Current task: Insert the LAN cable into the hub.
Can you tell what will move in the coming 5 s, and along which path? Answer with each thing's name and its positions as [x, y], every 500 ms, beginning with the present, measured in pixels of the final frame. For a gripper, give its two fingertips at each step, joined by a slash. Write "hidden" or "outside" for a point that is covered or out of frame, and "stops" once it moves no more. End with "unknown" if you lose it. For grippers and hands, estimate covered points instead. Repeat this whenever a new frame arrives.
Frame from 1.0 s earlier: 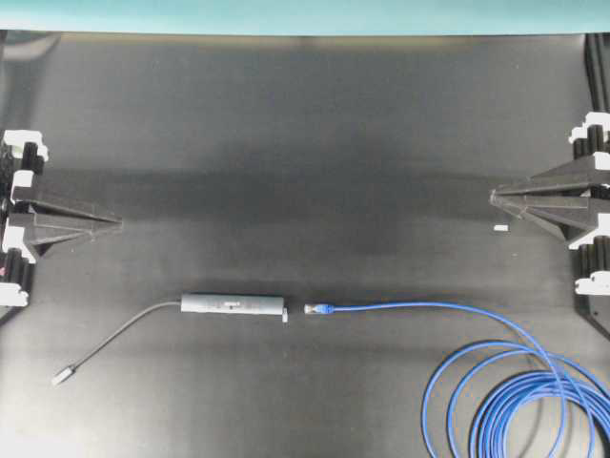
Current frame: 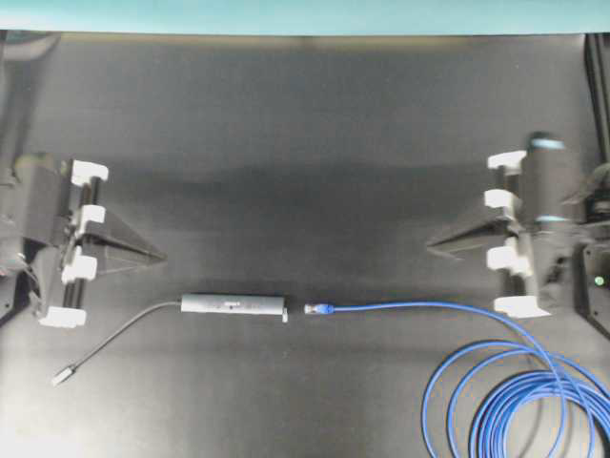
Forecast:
grey USB hub: [233, 304] [233, 304] [233, 304] [233, 304] [233, 304] [234, 304] [224, 298] [220, 299] [220, 300] [235, 299] [231, 293]
robot's left gripper: [182, 252]/[180, 262] [204, 252]/[196, 307] [226, 258]/[221, 311] [250, 280]/[245, 329] [250, 294]/[247, 320] [257, 293]/[255, 315] [248, 282]/[247, 305] [246, 285]/[244, 307] [246, 286]/[245, 309] [261, 285]/[259, 309] [258, 279]/[257, 302]
robot's right gripper: [424, 250]/[423, 232] [392, 281]/[391, 215] [384, 281]/[385, 215] [383, 280]/[385, 215] [384, 283]/[386, 219] [366, 305]/[366, 243] [330, 335]/[328, 279] [326, 333]/[324, 293] [324, 318]/[324, 304] [307, 293]/[307, 278] [307, 297]/[307, 283]

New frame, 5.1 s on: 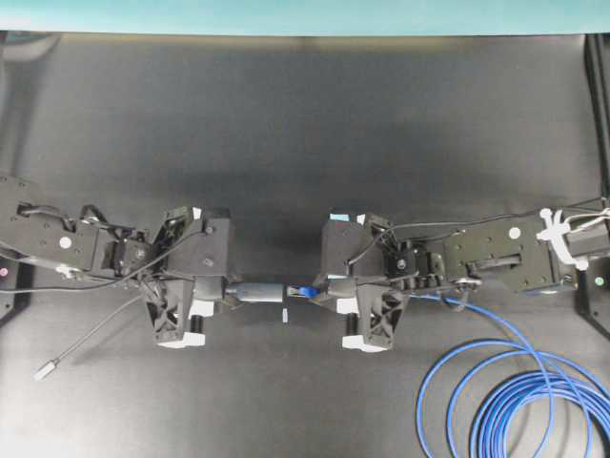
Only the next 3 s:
grey USB hub: [231, 292] [233, 288] [236, 289] [240, 290] [242, 291] stops
robot's left gripper: [258, 279]/[256, 302] [260, 274]/[259, 297] [268, 274]/[267, 297] [273, 278]/[271, 301] [275, 280]/[272, 303] [280, 280]/[277, 303] [285, 280]/[282, 303]
robot's right gripper: [306, 297]/[306, 283] [302, 299]/[302, 284] [306, 301]/[306, 286] [308, 301]/[309, 287] [305, 297]/[305, 283] [301, 298]/[301, 284] [293, 298]/[293, 284]

